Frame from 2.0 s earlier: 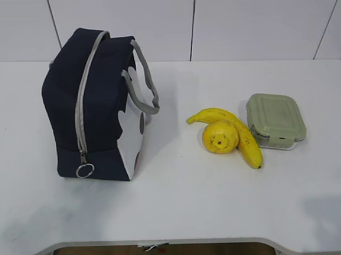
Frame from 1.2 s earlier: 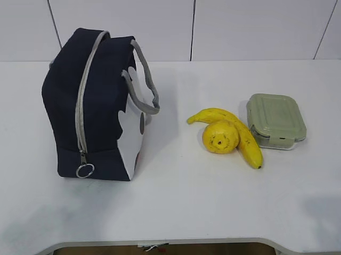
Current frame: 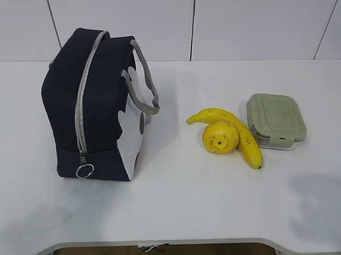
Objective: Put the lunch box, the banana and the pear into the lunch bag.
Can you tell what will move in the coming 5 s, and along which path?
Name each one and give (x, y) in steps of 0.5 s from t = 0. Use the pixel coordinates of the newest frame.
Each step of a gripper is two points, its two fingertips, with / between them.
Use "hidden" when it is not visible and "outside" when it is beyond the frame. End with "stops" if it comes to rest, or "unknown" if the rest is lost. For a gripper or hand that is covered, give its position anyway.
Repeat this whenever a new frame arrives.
robot's right gripper: outside outside outside outside outside (334, 73)/outside (328, 81)/outside (318, 94)/(334, 112) (311, 96)/(325, 112) (305, 103)/(317, 119) (297, 109)/(308, 125)

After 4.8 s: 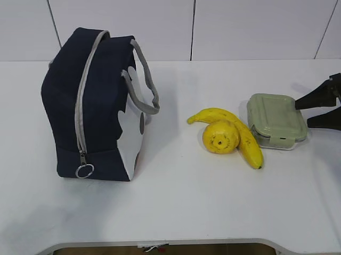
green-lidded lunch box: (276, 121) (276, 121) (276, 121) (276, 121) (275, 121) (273, 120) (272, 120) (276, 117) (284, 94) (294, 45) (250, 28)
robot's right gripper: (299, 106)/(310, 123) (291, 111)/(301, 127) (284, 111)/(294, 127) (283, 110)/(293, 126) (283, 112)/(291, 126) (284, 112)/(290, 124) (284, 113)/(290, 123) (287, 109)/(294, 120) (297, 86)/(304, 99) (311, 31)/(316, 47) (267, 13)/(272, 31)

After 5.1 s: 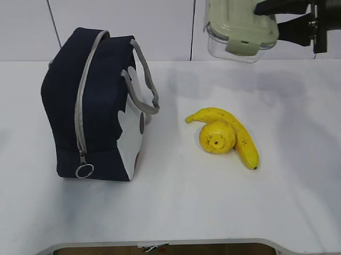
navy lunch bag: (95, 106) (95, 106) (95, 106) (94, 106) (93, 107) (89, 100) (99, 90) (114, 92) (114, 96) (112, 102) (112, 104)
green-lidded lunch box: (241, 27) (199, 26) (157, 24) (125, 18) (112, 38) (125, 54) (130, 62) (128, 72) (123, 94) (118, 111) (117, 114)
robot's left gripper: outside outside/(13, 83) (26, 57)/(43, 51) (51, 74)/(65, 68) (61, 71)/(62, 70) (63, 53)/(64, 52) (90, 25)/(90, 24) (102, 31)/(102, 30) (110, 57)/(110, 57) (118, 73)/(118, 72) (113, 83)/(113, 82)
robot's right gripper: (256, 11)/(261, 30) (211, 7)/(216, 28) (177, 3)/(184, 25) outside/(159, 19) (133, 24)/(144, 43) (139, 46)/(152, 59) (144, 56)/(158, 66) (135, 59)/(149, 69) (131, 90)/(143, 99) (122, 112)/(134, 120) (124, 115)/(137, 124)

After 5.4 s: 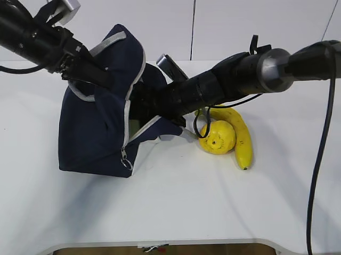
yellow pear: (217, 137) (217, 137) (217, 137) (217, 137) (217, 137) (217, 137) (217, 137) (217, 137) (217, 137) (213, 136) (197, 131)
robot's left gripper: (111, 84)/(111, 84) (105, 89)/(106, 88) (105, 89)/(105, 89) (104, 90)/(105, 90) (103, 91)/(104, 91) (101, 90)/(102, 90) stops
robot's right gripper: (125, 116)/(137, 124) (124, 115)/(138, 125) (122, 115)/(137, 126) (130, 104)/(144, 118) (137, 91)/(153, 104) (163, 73)/(183, 80) (218, 68)/(240, 65) (223, 95)/(244, 90) (221, 108)/(242, 103) (220, 121)/(239, 116) (225, 117)/(236, 114)

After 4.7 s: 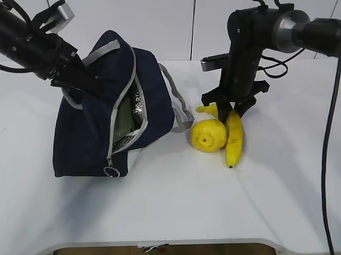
navy lunch bag: (108, 107) (110, 105) (115, 102) (120, 98) (123, 96) (123, 96) (123, 96) (123, 96) (117, 97) (105, 100) (101, 101)
green-lidded lunch box: (113, 118) (114, 118) (117, 118) (121, 118) (122, 118) (122, 118) (122, 118) (122, 118) (118, 118) (111, 119) (108, 119)
yellow banana: (229, 129) (227, 108) (208, 79) (173, 72) (160, 79) (143, 81) (140, 81) hidden (118, 97) (108, 99) (105, 100)
yellow pear: (209, 135) (201, 132) (207, 133) stops
robot's left gripper: (100, 92)/(101, 92) (100, 91)/(101, 91) (114, 72)/(114, 72) (120, 58)/(121, 57) (119, 50)/(119, 49) (118, 49)/(119, 48) (118, 49)/(119, 48) (118, 48)/(119, 47) (106, 53)/(107, 52) (89, 63)/(90, 63) (87, 68)/(88, 68)
robot's right gripper: (223, 120)/(235, 117) (228, 101)/(239, 98) (197, 63)/(210, 65) (166, 70)/(176, 73) (156, 70)/(166, 75) (137, 74)/(147, 79) (135, 60)/(146, 66) (130, 59)/(149, 68) (149, 59)/(168, 62) (185, 47)/(208, 47) (204, 94)/(228, 93)

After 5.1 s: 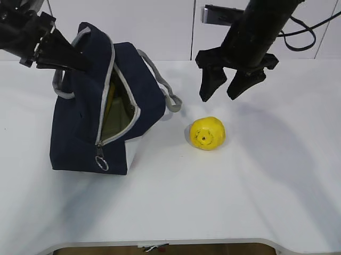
navy lunch bag: (101, 101) (101, 101) (101, 101) (101, 101) (101, 101) (104, 99) (114, 93) (115, 92) (112, 94) (110, 95) (110, 96)
green-lidded lunch box: (108, 120) (108, 120) (108, 120) (108, 120) (108, 120) (110, 119) (117, 116) (118, 116) (115, 118) hidden hidden
yellow banana: (105, 100) (105, 100) (105, 100) (105, 100) (105, 100) (107, 99) (115, 96) (116, 96) (113, 97) stops
yellow pear: (207, 133) (207, 133) (206, 133) (205, 119) (204, 95) (184, 66) (145, 68) (127, 97) (123, 109) stops
robot's left gripper: (87, 68)/(88, 68) (87, 68)/(87, 68) (87, 68)/(87, 68) (87, 68)/(87, 68) (87, 68)/(87, 68) (89, 64)/(90, 63) (95, 44)/(96, 43) (96, 43)/(96, 43) (94, 49)/(94, 48) (93, 52)/(93, 51) (92, 54)/(92, 53)
robot's right gripper: (204, 97)/(228, 96) (206, 122)/(230, 119) (198, 130)/(221, 126) (199, 129)/(218, 126) (195, 98)/(214, 95) (177, 54)/(198, 56) (149, 57)/(167, 64) (123, 78)/(143, 87) (133, 75)/(155, 82) (163, 66)/(185, 70) (155, 87)/(174, 92)

